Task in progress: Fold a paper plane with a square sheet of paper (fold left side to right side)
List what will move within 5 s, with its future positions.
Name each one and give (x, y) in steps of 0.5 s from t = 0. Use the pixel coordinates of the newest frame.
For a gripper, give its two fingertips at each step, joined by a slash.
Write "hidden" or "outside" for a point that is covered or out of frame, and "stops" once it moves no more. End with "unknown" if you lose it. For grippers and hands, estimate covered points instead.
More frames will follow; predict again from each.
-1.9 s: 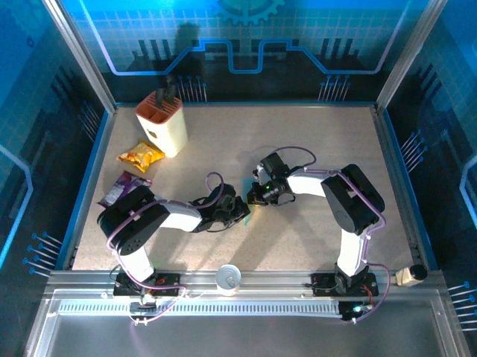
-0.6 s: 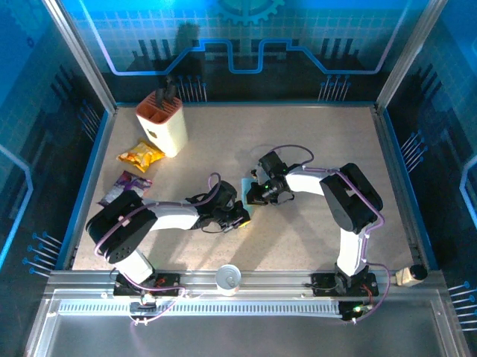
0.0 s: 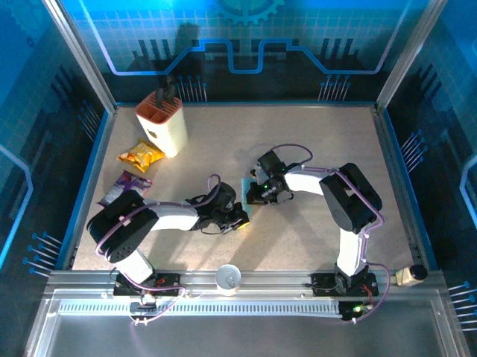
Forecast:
robot's left gripper: (248, 223)/(248, 222) (247, 222)/(248, 222) (246, 223)/(247, 223) (245, 224)/(245, 223) (245, 225)/(246, 225) (243, 230)/(244, 230) (245, 219)/(245, 219) (255, 216)/(255, 215) (252, 216)/(253, 215) (252, 216)/(252, 216) (247, 221)/(247, 220)

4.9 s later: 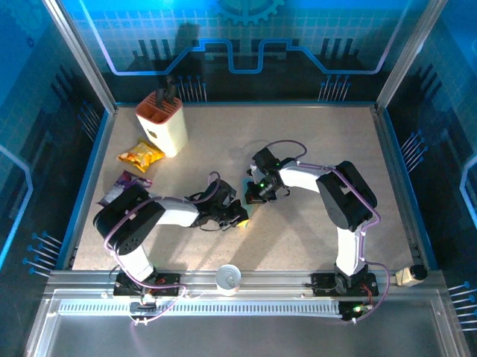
robot's left gripper: (248, 220)/(248, 220) (244, 224)/(245, 224) (249, 215)/(250, 215) (248, 217)/(248, 217) (248, 218)/(248, 218) (247, 218)/(247, 217) (255, 208)/(255, 207) (255, 212)/(255, 211) (252, 216)/(252, 216) (248, 221)/(248, 221) (245, 226)/(245, 226)
robot's right gripper: (249, 205)/(249, 205) (249, 205)/(250, 205) (249, 205)/(249, 205) (248, 204)/(249, 204) (251, 196)/(251, 196) stops

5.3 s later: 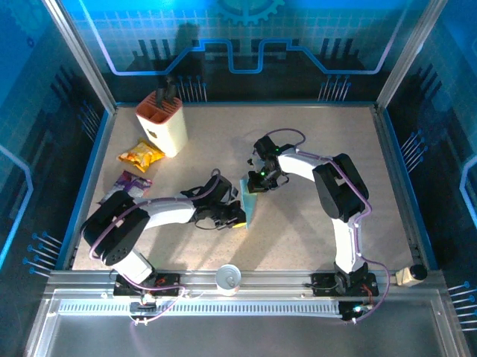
robot's left gripper: (245, 223)/(246, 223) (255, 221)/(256, 221) (254, 223)/(255, 223) (251, 226)/(252, 226) (250, 227)/(250, 227) (248, 232)/(248, 232) (252, 217)/(252, 216) (254, 218)/(255, 218) (253, 227)/(254, 227) (246, 224)/(248, 223) (223, 205)/(232, 200)
robot's right gripper: (252, 194)/(252, 194) (252, 194)/(252, 194) (252, 194)/(252, 194) (252, 194)/(252, 194) (252, 195)/(253, 195) (252, 195)/(253, 195) (252, 194)/(252, 194) (252, 194)/(253, 194) (252, 194)/(253, 194) (249, 192)/(254, 192) (250, 186)/(268, 181)

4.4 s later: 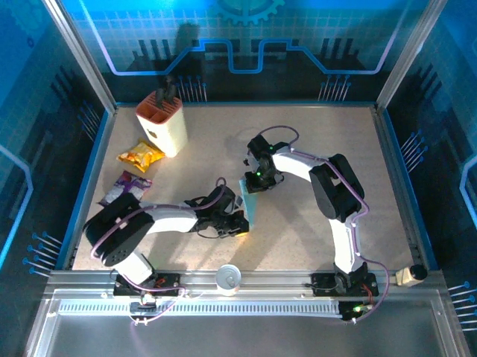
light blue paper plane: (249, 198) (251, 196) (252, 194) (260, 186) (265, 180) (254, 187) stops
robot's left gripper: (248, 231)/(249, 231) (226, 206)/(235, 202) (220, 207)/(229, 202) (216, 205)/(226, 200) (202, 196)/(218, 188) (191, 197)/(210, 189) stops
robot's right gripper: (251, 193)/(253, 193) (251, 183)/(267, 180) (249, 200)/(265, 194) (263, 193)/(263, 192) (275, 185)/(275, 185) (262, 190)/(262, 190) (263, 194)/(265, 195) (267, 190)/(275, 192) (256, 189)/(266, 189) (254, 194)/(264, 194) (253, 195)/(261, 194)

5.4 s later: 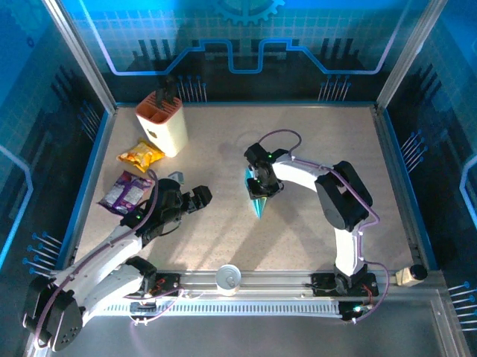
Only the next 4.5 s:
light blue paper plane: (256, 188) (261, 181) (265, 174) (268, 170) stops
robot's left gripper: (189, 201)/(208, 193) (189, 202)/(208, 193) (188, 202)/(207, 193) (188, 203)/(207, 194) (183, 205)/(202, 194) (176, 196)/(193, 183) (155, 184)/(176, 172) (137, 184)/(163, 176) (141, 179)/(166, 173) (154, 173)/(178, 172)
robot's right gripper: (255, 198)/(260, 197) (261, 193)/(261, 193) (267, 177)/(267, 177) (265, 179)/(270, 179) (263, 179)/(275, 178) (263, 177)/(276, 176) (287, 173)/(314, 171) (317, 182)/(344, 183) (308, 171)/(333, 168) (306, 167)/(331, 163)

